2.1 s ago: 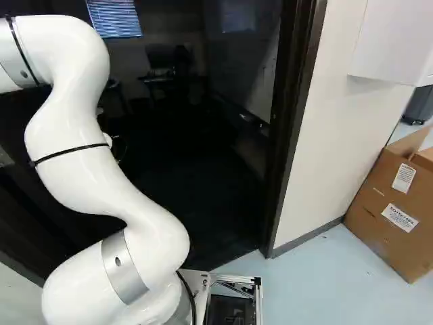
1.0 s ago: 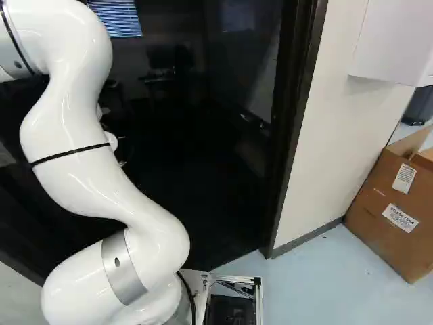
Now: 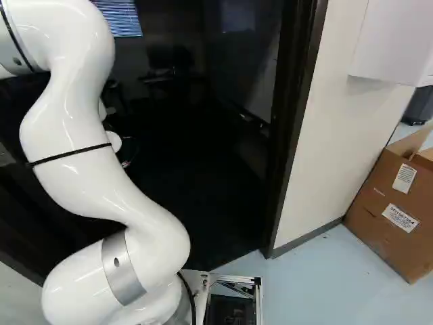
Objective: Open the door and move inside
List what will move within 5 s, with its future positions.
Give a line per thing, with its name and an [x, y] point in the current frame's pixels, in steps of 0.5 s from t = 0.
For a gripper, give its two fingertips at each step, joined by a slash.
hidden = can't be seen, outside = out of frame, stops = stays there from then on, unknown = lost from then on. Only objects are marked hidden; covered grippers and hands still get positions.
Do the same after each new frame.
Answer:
black two-finger gripper: [108, 123]/[137, 121] [110, 123]/[139, 121] [113, 122]/[141, 120] [117, 122]/[145, 120] [133, 121]/[162, 119] [153, 124]/[184, 122] [170, 131]/[202, 130] [179, 140]/[214, 140] [181, 144]/[216, 144] stops

